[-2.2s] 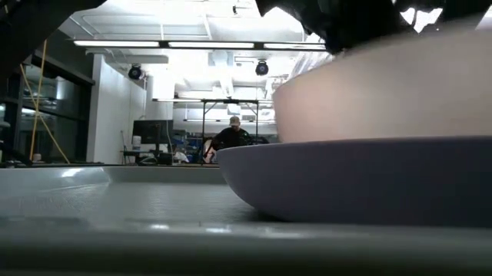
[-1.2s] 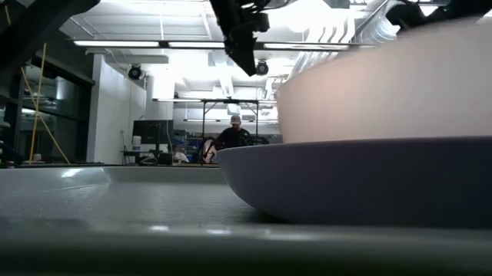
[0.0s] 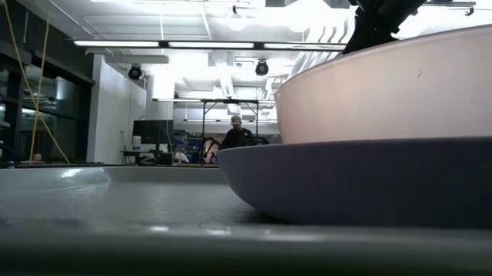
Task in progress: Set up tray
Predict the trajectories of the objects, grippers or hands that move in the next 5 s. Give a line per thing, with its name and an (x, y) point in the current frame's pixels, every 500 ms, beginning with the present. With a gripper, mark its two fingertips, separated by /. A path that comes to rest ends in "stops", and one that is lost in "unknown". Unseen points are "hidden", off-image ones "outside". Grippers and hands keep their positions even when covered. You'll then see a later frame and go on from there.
robot's left gripper: (185, 1)/outside (137, 72)/(144, 63) (133, 82)/(142, 76) (134, 83)/(141, 78) (142, 77)/(147, 71) stops
robot's right gripper: (342, 71)/(346, 74) (337, 86)/(341, 89) (305, 116)/(309, 118) (293, 155)/(307, 161) (286, 165)/(303, 174) (286, 178)/(304, 186) (276, 184)/(296, 193) (268, 183)/(288, 193) (274, 187)/(286, 192) (279, 190)/(282, 191) (278, 189)/(278, 189)

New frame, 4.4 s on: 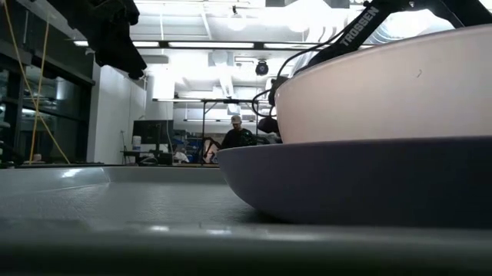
green cloth napkin: hidden hidden hidden (284, 153) (273, 153) hidden hidden hidden hidden hidden hidden
robot's right gripper: (277, 189)/(283, 192) (279, 190)/(279, 190) (277, 166)/(277, 166) (269, 133)/(269, 134) (257, 110)/(257, 110) (283, 129)/(283, 129) (284, 157)/(285, 157) (277, 157)/(284, 164) (265, 160)/(279, 168) (260, 164)/(275, 174) (287, 179)/(304, 188)

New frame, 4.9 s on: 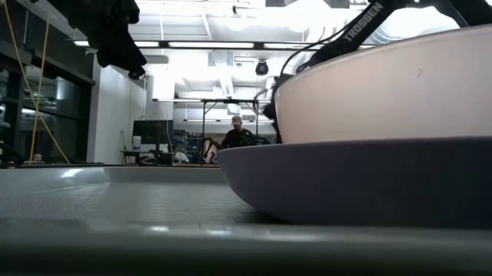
green cloth napkin: hidden hidden hidden hidden hidden hidden hidden hidden hidden (227, 139) (232, 103)
robot's right gripper: (277, 174)/(294, 185) (302, 182)/(321, 187) (297, 200)/(318, 207) (275, 192)/(297, 205) (250, 178)/(270, 195) (239, 171)/(258, 187) (236, 181)/(249, 193) (242, 185)/(242, 186) (232, 168)/(232, 168) (232, 121)/(232, 121) (238, 76)/(238, 76)

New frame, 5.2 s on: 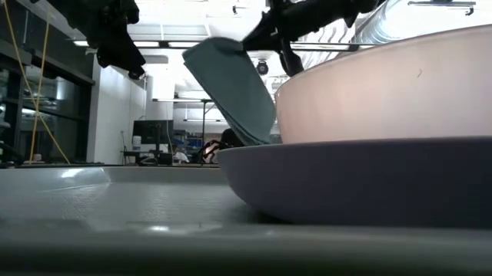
green cloth napkin: (234, 89) (220, 55) (183, 58) (117, 75) (98, 114) (86, 126) (89, 138) (89, 142) (88, 151) (92, 175) (97, 181)
robot's left gripper: (145, 73)/(145, 63) (145, 76)/(146, 67) (153, 85)/(153, 76) (141, 75)/(137, 64) (128, 60)/(122, 49) (124, 63)/(118, 52) stops
robot's right gripper: (236, 60)/(236, 60) (223, 23)/(223, 23) (208, 8)/(208, 8) (122, 7)/(122, 7) (99, 79)/(99, 79) (117, 107)/(117, 107) (131, 128)/(131, 128) (123, 122)/(123, 122) (113, 138)/(113, 138) (93, 165)/(93, 165) (72, 134)/(94, 159)

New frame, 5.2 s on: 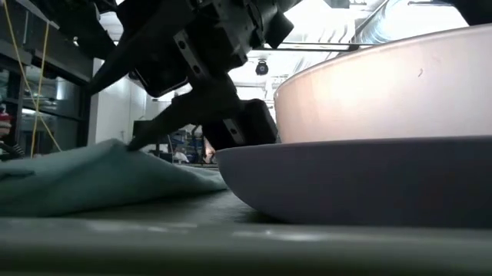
green cloth napkin: (98, 183) (107, 191) stops
robot's left gripper: (124, 64)/(118, 53) (124, 63)/(118, 51) (112, 58)/(98, 38) (108, 91)/(100, 63) (123, 121)/(118, 93) (159, 137)/(142, 122) (159, 142)/(126, 137) (163, 171)/(134, 172) (181, 160)/(157, 157) (181, 171)/(156, 168) (180, 172)/(155, 168)
robot's right gripper: (91, 138)/(125, 174) (111, 61)/(129, 88) (211, 97)/(211, 98) (301, 55)/(301, 55) (340, 15)/(340, 15) (350, 4)/(350, 4) outside outside outside stops

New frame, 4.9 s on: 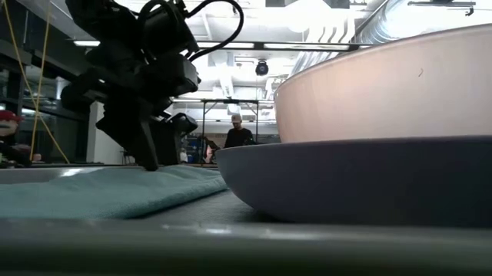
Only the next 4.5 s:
green cloth napkin: (108, 192) (108, 192) (108, 191) (129, 182) (129, 181) (106, 177) (125, 175) (140, 174) (139, 178) (137, 182)
gray tray: (244, 220) (244, 220) (244, 220) (246, 210) stops
robot's left gripper: (179, 172)/(154, 169) (182, 178)/(157, 175) (172, 188)/(162, 187) (185, 187)/(185, 187) (175, 183)/(174, 182) (151, 175)/(149, 174) (170, 165)/(169, 165) (182, 160)/(178, 159) (187, 160)/(178, 156) (195, 160)/(182, 158)

